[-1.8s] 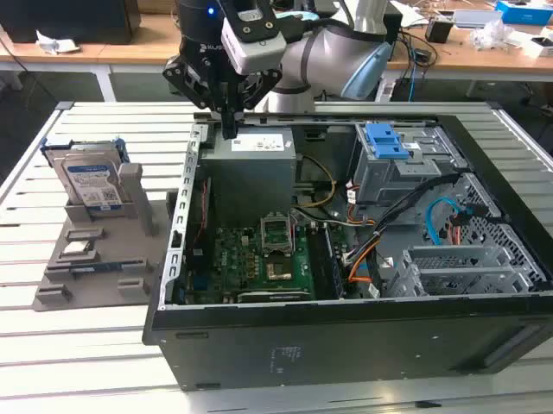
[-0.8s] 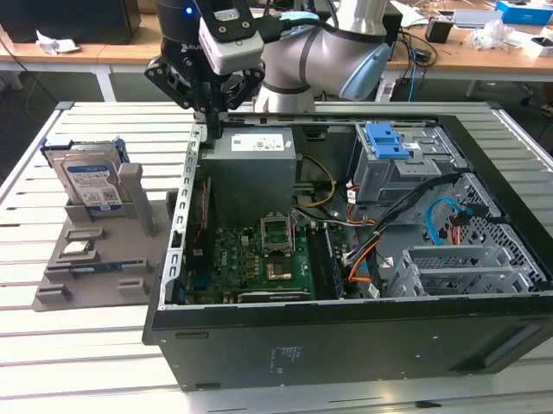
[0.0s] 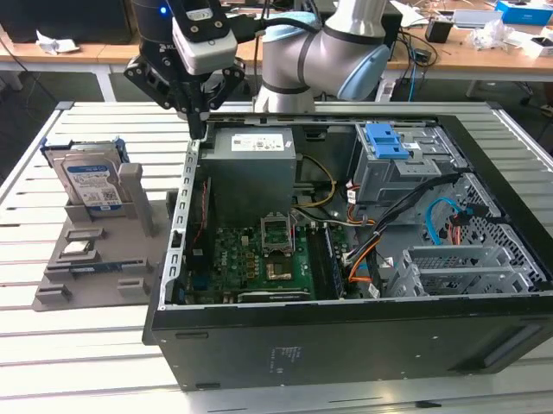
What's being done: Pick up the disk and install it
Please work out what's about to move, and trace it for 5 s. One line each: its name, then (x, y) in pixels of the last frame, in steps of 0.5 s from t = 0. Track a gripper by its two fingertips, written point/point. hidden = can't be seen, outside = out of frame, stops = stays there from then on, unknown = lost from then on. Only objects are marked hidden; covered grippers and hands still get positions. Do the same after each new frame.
gripper: (207, 136)/(207, 136) (196, 136)/(195, 136) (187, 136)/(187, 136) (178, 136)/(178, 136) (171, 136)/(171, 136) (161, 137)/(161, 137) (152, 137)/(151, 137) (138, 137)/(137, 137) (128, 137)/(127, 137) (118, 137)/(118, 137) (110, 137)/(110, 137)

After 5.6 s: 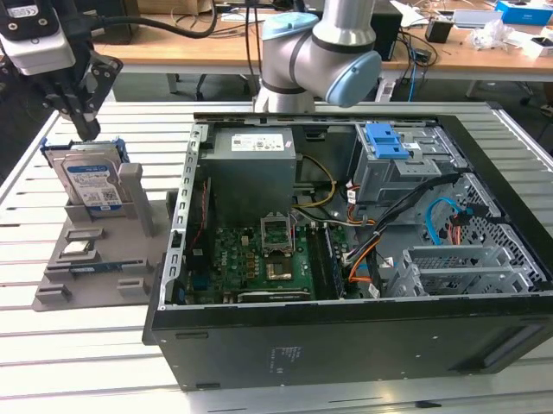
gripper: (98, 138)/(97, 138) (89, 138)/(89, 138) (82, 138)/(81, 138) (71, 138)/(70, 138) (57, 139)/(56, 139) (44, 139)/(44, 139) (33, 139)/(33, 139) stops

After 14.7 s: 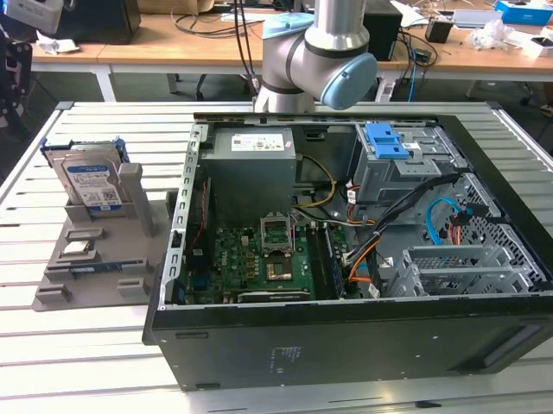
gripper: (22, 140)/(22, 140) (22, 140)/(21, 140) (21, 140)/(21, 141) (21, 140)/(21, 141) (20, 141)/(20, 141) (20, 141)/(20, 141) (20, 141)/(20, 141) (26, 133)/(13, 149) (27, 130)/(12, 150) (32, 125)/(17, 145) (35, 123)/(21, 142)

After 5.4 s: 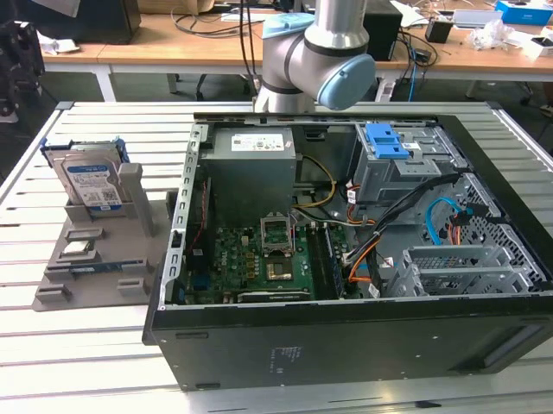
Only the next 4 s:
gripper: (42, 118)/(28, 136) (46, 114)/(33, 132) (48, 113)/(35, 131) (50, 112)/(37, 130) (53, 113)/(41, 131) (57, 119)/(45, 136) (60, 119)/(48, 136) stops

